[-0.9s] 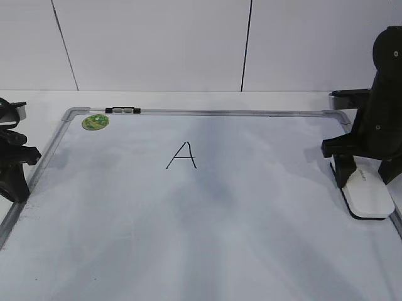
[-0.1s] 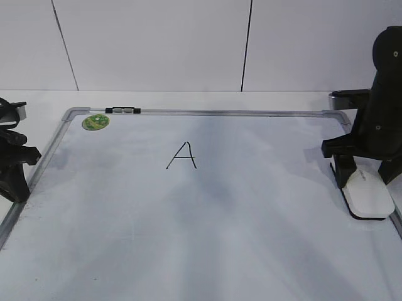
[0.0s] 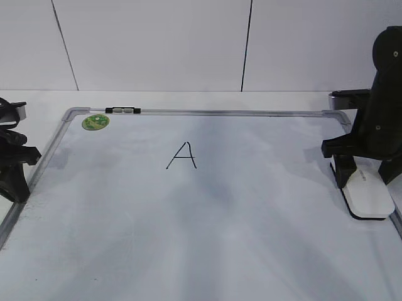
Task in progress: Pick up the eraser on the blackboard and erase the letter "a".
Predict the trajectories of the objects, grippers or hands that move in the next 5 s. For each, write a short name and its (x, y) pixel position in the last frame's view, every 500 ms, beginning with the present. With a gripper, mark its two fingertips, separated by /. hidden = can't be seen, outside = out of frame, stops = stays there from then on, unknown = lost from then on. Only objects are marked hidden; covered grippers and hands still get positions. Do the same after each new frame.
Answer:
left gripper: (23, 203)/(15, 203) (23, 203)/(15, 203) (23, 202)/(15, 202) (21, 191)/(9, 192) (19, 174)/(0, 174) outside outside outside outside outside outside
right gripper: (341, 187)/(386, 184) (340, 180)/(387, 177) (341, 171)/(390, 168) (347, 157)/(397, 153) (362, 130)/(401, 127) outside outside outside outside outside outside

